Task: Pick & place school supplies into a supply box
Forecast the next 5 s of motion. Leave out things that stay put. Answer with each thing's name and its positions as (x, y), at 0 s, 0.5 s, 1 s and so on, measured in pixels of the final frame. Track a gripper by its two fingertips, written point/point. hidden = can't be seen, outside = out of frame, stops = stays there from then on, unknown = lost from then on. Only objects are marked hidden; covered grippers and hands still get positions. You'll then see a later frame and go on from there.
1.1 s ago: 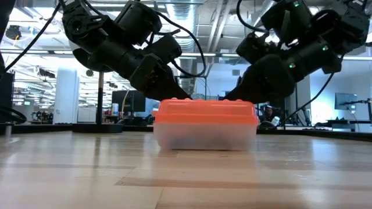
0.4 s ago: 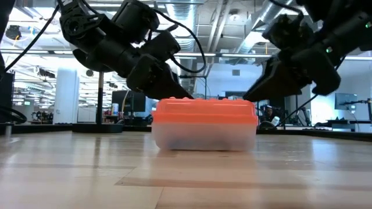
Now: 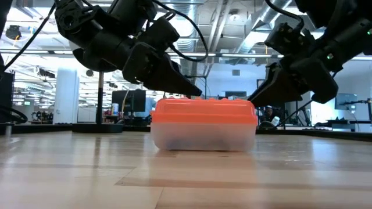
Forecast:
robot's left gripper: (202, 93)/(200, 93) (173, 8)/(174, 4) (120, 26)/(117, 22) (110, 37)/(107, 33) (111, 48)/(108, 45) (98, 30)/(93, 27) (98, 39)/(92, 36) (98, 46)/(92, 44) stops
robot's right gripper: (250, 106)/(248, 104) (249, 61)/(248, 60) (271, 47)/(268, 48) (279, 52)/(275, 53) (279, 60)/(275, 61) (287, 49)/(283, 51) (296, 49)/(290, 50) (297, 51)/(292, 52) stops

